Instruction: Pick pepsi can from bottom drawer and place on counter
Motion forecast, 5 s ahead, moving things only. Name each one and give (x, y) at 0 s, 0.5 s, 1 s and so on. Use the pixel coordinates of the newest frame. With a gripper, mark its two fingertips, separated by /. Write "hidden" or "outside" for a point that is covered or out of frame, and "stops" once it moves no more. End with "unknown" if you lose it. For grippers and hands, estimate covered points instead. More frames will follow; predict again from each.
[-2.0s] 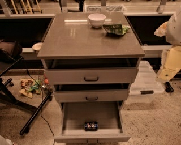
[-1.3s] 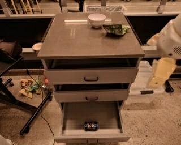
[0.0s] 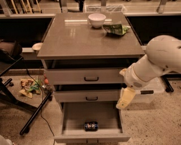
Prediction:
robot gripper: (117, 108)/(120, 73) (109, 116)/(113, 85) (105, 121)/(109, 92) (101, 124)/(107, 96) (99, 127)/(104, 101) (96, 129)/(102, 105) (93, 131)/(99, 109) (92, 131)/(97, 109) (89, 131)/(94, 110) (89, 131)/(94, 111) (89, 131)/(94, 112)

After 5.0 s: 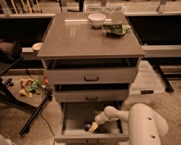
blue pepsi can: (91, 126) (91, 125) (90, 124) (92, 123) (96, 120) (99, 117) (103, 114) (105, 112) (105, 111) (113, 104) (118, 98)
robot gripper: (89, 131)/(94, 112) (90, 130)/(94, 115) (90, 129)/(93, 118) (92, 128)/(95, 117) (96, 125)/(100, 115) (99, 122)/(103, 113) (102, 120)/(105, 110) (104, 118)/(108, 108) (104, 117)/(108, 107) (112, 110)/(116, 100) (117, 105)/(121, 93)

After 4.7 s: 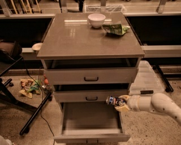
blue pepsi can: (116, 101) (119, 96) (123, 90) (128, 83) (137, 69) (137, 64) (134, 50) (130, 37) (128, 34) (119, 30) (111, 31)
robot gripper: (115, 108)/(119, 97) (118, 103)/(122, 91) (122, 98)/(125, 85) (127, 91)/(130, 77) (136, 78)/(139, 62) (136, 73)/(139, 57) (133, 59)/(135, 43) (129, 46)/(132, 30) (126, 43)/(131, 27) (118, 37)/(124, 24) (110, 37)/(116, 26)

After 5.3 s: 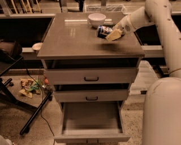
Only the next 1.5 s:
blue pepsi can: (107, 33) (106, 36) stops
robot gripper: (106, 39)/(113, 28) (104, 41)/(111, 32) (105, 43)/(113, 31) (106, 45)/(116, 29)

